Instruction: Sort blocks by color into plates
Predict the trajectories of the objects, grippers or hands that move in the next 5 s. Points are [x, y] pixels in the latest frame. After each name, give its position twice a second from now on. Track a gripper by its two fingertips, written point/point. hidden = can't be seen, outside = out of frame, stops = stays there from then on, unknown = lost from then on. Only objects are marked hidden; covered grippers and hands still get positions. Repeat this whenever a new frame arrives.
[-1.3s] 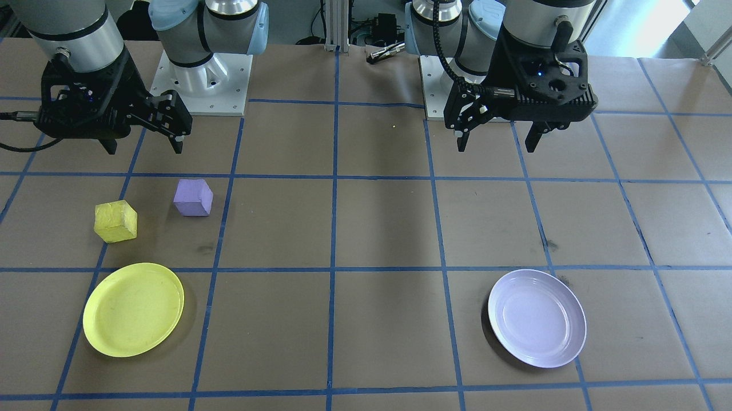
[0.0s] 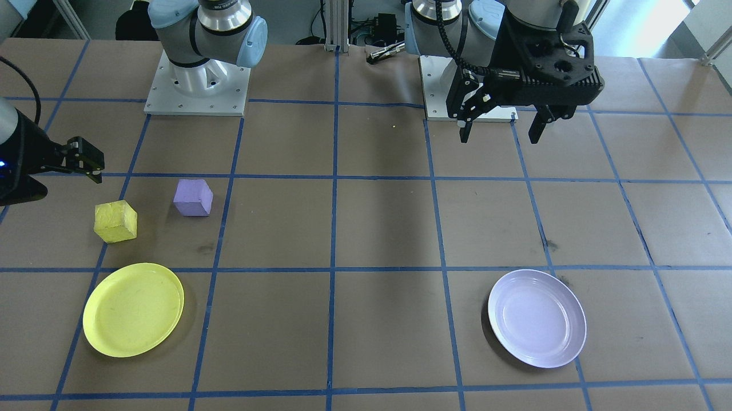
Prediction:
yellow block: [116, 221] [116, 221] [116, 221] [113, 221] [103, 221] [94, 221] [99, 240] [114, 269] [126, 294] [130, 294] [134, 293]
left gripper: [41, 192]/[98, 183] [63, 207]/[112, 195] [85, 222]/[126, 208] [98, 232]/[133, 217] [87, 229]/[124, 216] [77, 226]/[115, 215] [82, 242]/[119, 232] [96, 271]/[133, 260] [111, 291]/[148, 280] [129, 262]/[165, 249] [146, 233]/[183, 219]

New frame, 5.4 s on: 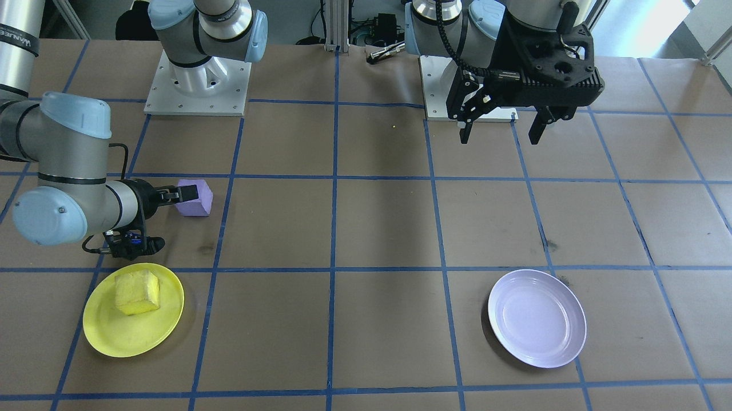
purple block: [193, 198] [193, 198] [194, 197] [202, 197] [210, 196] [263, 194] [331, 196] [374, 209] [390, 220] [393, 231] [396, 242]
left gripper: [160, 210]/[197, 195] [170, 208]/[206, 199] [180, 207]/[215, 202] [188, 204]/[223, 200] [196, 202]/[230, 198] [248, 199]/[283, 195] [318, 200]/[353, 198] [361, 211]/[395, 213] [357, 218]/[395, 219] [327, 224]/[371, 222] [297, 230]/[348, 224]

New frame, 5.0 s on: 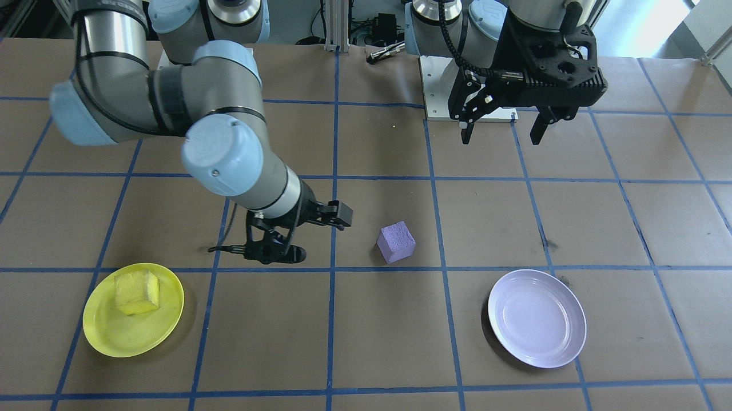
left gripper: [295, 231]/[347, 224] [210, 203]/[269, 196] [144, 179]/[208, 173] [127, 167]/[191, 163] [111, 156]/[175, 154] [109, 150]/[174, 148] [107, 145]/[173, 143] stops

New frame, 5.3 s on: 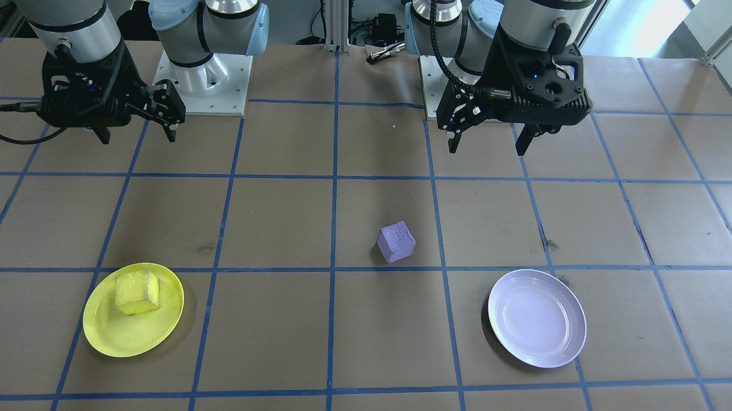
purple block: [396, 242] [396, 242] [396, 242] [396, 242] [396, 242] [395, 242] [395, 243] [395, 243] [397, 240] [450, 270] [509, 304]
right gripper: [452, 153]/[520, 155] [423, 186]/[484, 195] [400, 214]/[453, 226] [391, 228]/[439, 236] [382, 242]/[425, 247] [378, 247]/[417, 250] [376, 245]/[415, 249] [374, 243]/[413, 248] [378, 240]/[416, 245] [431, 269]/[470, 274] [488, 301]/[529, 307]

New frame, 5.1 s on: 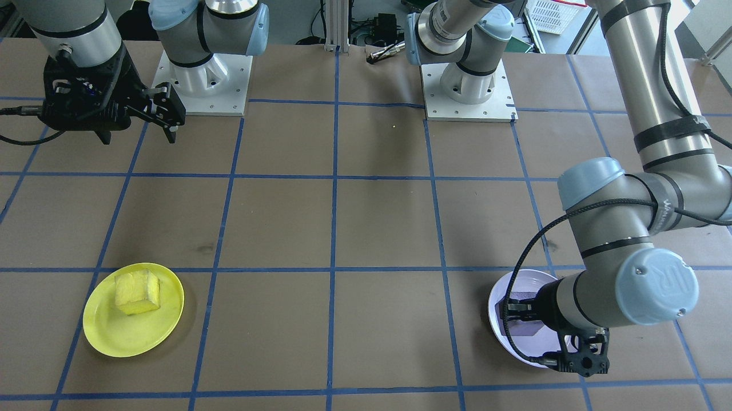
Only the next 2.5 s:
purple block: [526, 314] [547, 313] [551, 316] [540, 321] stops
right gripper: [504, 311]/[547, 316] [534, 311]/[568, 316] [539, 313]/[574, 319] [521, 314]/[565, 321] [500, 278]/[556, 285] [478, 243]/[548, 250]

